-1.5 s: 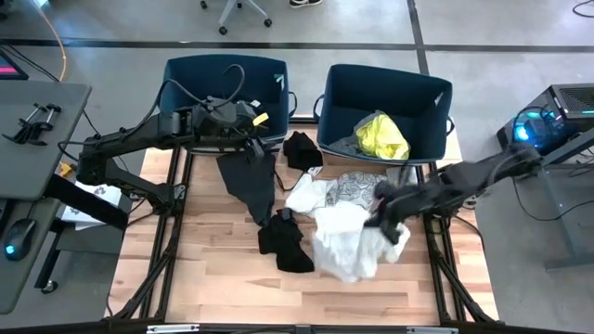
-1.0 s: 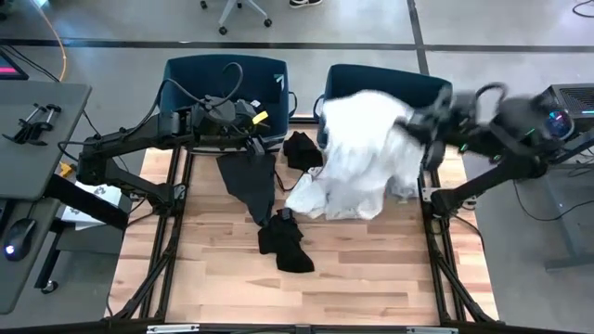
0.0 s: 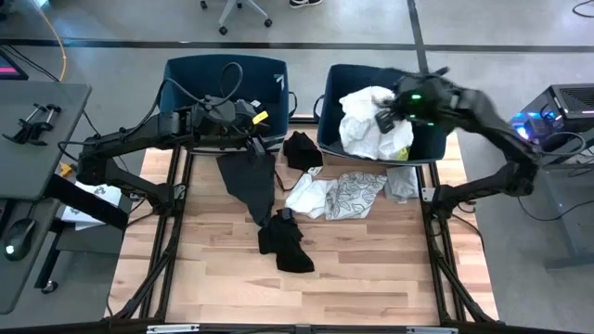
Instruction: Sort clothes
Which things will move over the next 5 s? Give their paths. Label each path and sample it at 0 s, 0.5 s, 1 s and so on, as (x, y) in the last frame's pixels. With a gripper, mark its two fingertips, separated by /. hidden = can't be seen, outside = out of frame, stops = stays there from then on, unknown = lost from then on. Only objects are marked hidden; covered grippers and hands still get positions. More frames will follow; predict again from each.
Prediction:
large white garment: (375, 123) (375, 125) (375, 127) (380, 128) (391, 127) (390, 124) (379, 123) (373, 122) stops
robot's left gripper: (270, 128)/(277, 140) (270, 128)/(277, 140) (270, 128)/(277, 139) (270, 130)/(277, 142) (270, 131)/(278, 142) (271, 133)/(278, 144) (271, 136)/(278, 148) (271, 137)/(278, 148) (271, 136)/(278, 148) (271, 137)/(279, 149) (278, 143)/(285, 155)
robot's right gripper: (388, 101)/(389, 101) (392, 139)/(393, 139) (400, 111)/(411, 107) (355, 132)/(361, 129) (377, 123)/(386, 118) (379, 121)/(387, 118) (364, 123)/(371, 121) (360, 123)/(367, 118) (350, 201)/(352, 193) (346, 213)/(350, 197) (347, 221)/(350, 206)

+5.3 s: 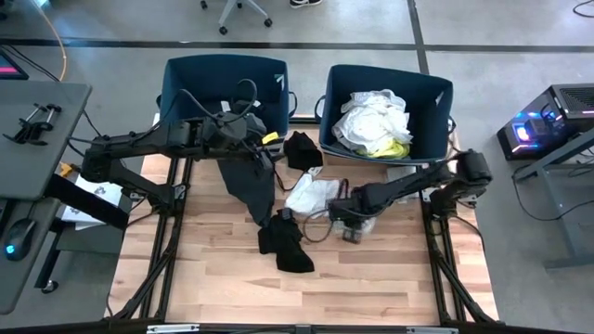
gray patterned garment: (355, 209) (356, 138) (374, 111) (372, 123) stops
black socks: (285, 243) (285, 243) (285, 243) (285, 243) (285, 243) (285, 243) (285, 243) (283, 243) (275, 220) (266, 105) (245, 109)
robot's left gripper: (277, 142)/(284, 154) (273, 136)/(281, 148) (275, 132)/(282, 145) (275, 134)/(283, 147) (276, 140)/(283, 152) (276, 141)/(283, 154) (259, 211)/(256, 225) (299, 237)/(293, 250) (284, 237)/(283, 238) (268, 117)/(268, 118) (234, 98)/(235, 99)
robot's right gripper: (349, 222)/(350, 219) (349, 157)/(350, 154) (377, 91)/(379, 89) (370, 131)/(372, 128) (364, 132)/(373, 124) (368, 135)/(378, 125) (335, 170)/(342, 159) (334, 184)/(339, 172) (340, 195)/(343, 183) (338, 176)/(345, 165) (337, 171)/(344, 162)

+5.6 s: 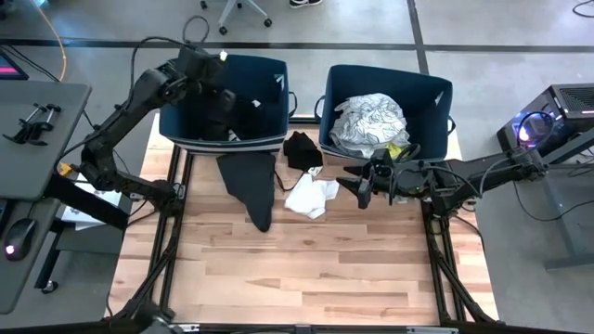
dark gray garment: (250, 184) (250, 184) (250, 184) (250, 184) (250, 184) (253, 187) (259, 197) (269, 210) (264, 108) (239, 108) (221, 124)
small white garment: (310, 195) (310, 195) (310, 195) (310, 195) (310, 195) (310, 195) (310, 195) (316, 196) (322, 199) stops
robot's left gripper: (216, 85)/(228, 92) (217, 123)/(223, 127) (225, 99)/(227, 102) (241, 193)/(240, 195) (257, 193)/(257, 198) (261, 174)/(263, 192) (262, 198)/(263, 208) (278, 205)/(278, 205) (258, 80)/(258, 80) (226, 77)/(226, 78) (208, 102)/(209, 103)
robot's right gripper: (337, 179)/(343, 169) (337, 179)/(343, 170) (338, 176)/(345, 166) (339, 167)/(347, 156) (338, 169)/(345, 159) stops

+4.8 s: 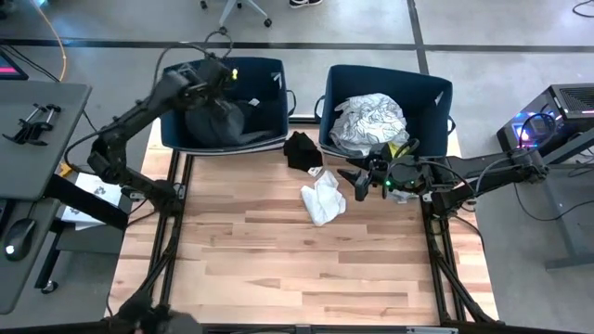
dark gray garment: (221, 123) (222, 125) (223, 128) (224, 131) (226, 135) stops
small white garment: (323, 199) (323, 199) (323, 199) (323, 199) (323, 199) (323, 199) (323, 199) (318, 208) (316, 155) (342, 134) (376, 126)
blue bin with striped side: (225, 106) (225, 106) (225, 106) (225, 111) (225, 118) (225, 125) stops
robot's left gripper: (208, 90)/(209, 91) (215, 112)/(221, 118) (229, 116)/(232, 130) (237, 147)/(239, 157) (233, 165)/(233, 166) (228, 155)/(232, 164) (258, 148)/(260, 158) (248, 154)/(250, 163) (225, 144)/(226, 154) (226, 134)/(229, 144) (242, 140)/(246, 149)
robot's right gripper: (338, 170)/(346, 160) (338, 171)/(345, 162) (338, 169)/(346, 160) (338, 170)/(346, 160) (338, 170)/(346, 160) (337, 176)/(344, 165) (326, 211)/(330, 197) (326, 220)/(329, 216) (319, 173)/(320, 173) (390, 103)/(390, 103) (387, 143)/(392, 141)

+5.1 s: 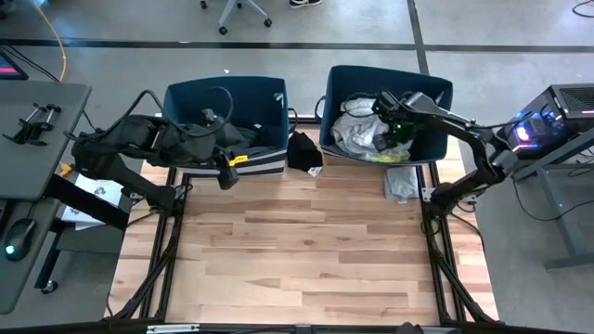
light gray garment: (401, 184) (401, 184) (401, 184) (400, 184) (392, 191) (366, 171) (358, 96) (352, 111) (350, 118) stops
robot's left gripper: (245, 141)/(249, 150) (250, 139)/(254, 149) (253, 138)/(257, 148) (255, 137)/(259, 147) (255, 138)/(259, 147) (255, 139)/(259, 148) (255, 138)/(259, 148) (255, 139)/(259, 148) (255, 139)/(259, 148) (258, 149)/(260, 160) (255, 155)/(257, 165)
robot's right gripper: (392, 147)/(400, 144) (399, 124)/(411, 120) (369, 188)/(376, 179) (390, 200)/(403, 196) (386, 194)/(397, 194) (355, 213)/(355, 213) (368, 100)/(368, 100) (352, 116)/(358, 114) (332, 149)/(338, 139) (318, 205)/(325, 197) (303, 175)/(313, 166)

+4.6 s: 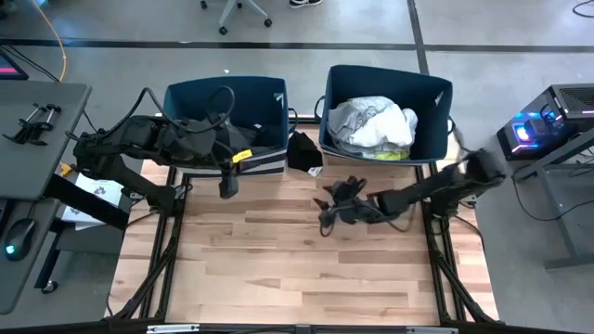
small black garment with white tag: (303, 152) (302, 152) (301, 162) (304, 204) (310, 165) (319, 173) (266, 125) (240, 113) (251, 119) stops
robot's left gripper: (258, 152)/(259, 162) (254, 155)/(256, 165) (254, 155)/(257, 165) (257, 154)/(259, 164) (298, 158)/(298, 172) (309, 164)/(310, 173) (258, 114)/(258, 114) (211, 102)/(218, 107) (238, 142)/(240, 155) (226, 161)/(227, 163) (218, 156)/(219, 161)
robot's right gripper: (315, 199)/(323, 190) (298, 173)/(307, 163) (305, 174)/(307, 172) (311, 198)/(311, 198) (315, 164)/(315, 164) (312, 166)/(313, 165) (325, 153)/(328, 145) (326, 157)/(328, 148) (328, 162)/(331, 153) (338, 162)/(341, 154) (341, 156)/(347, 144)

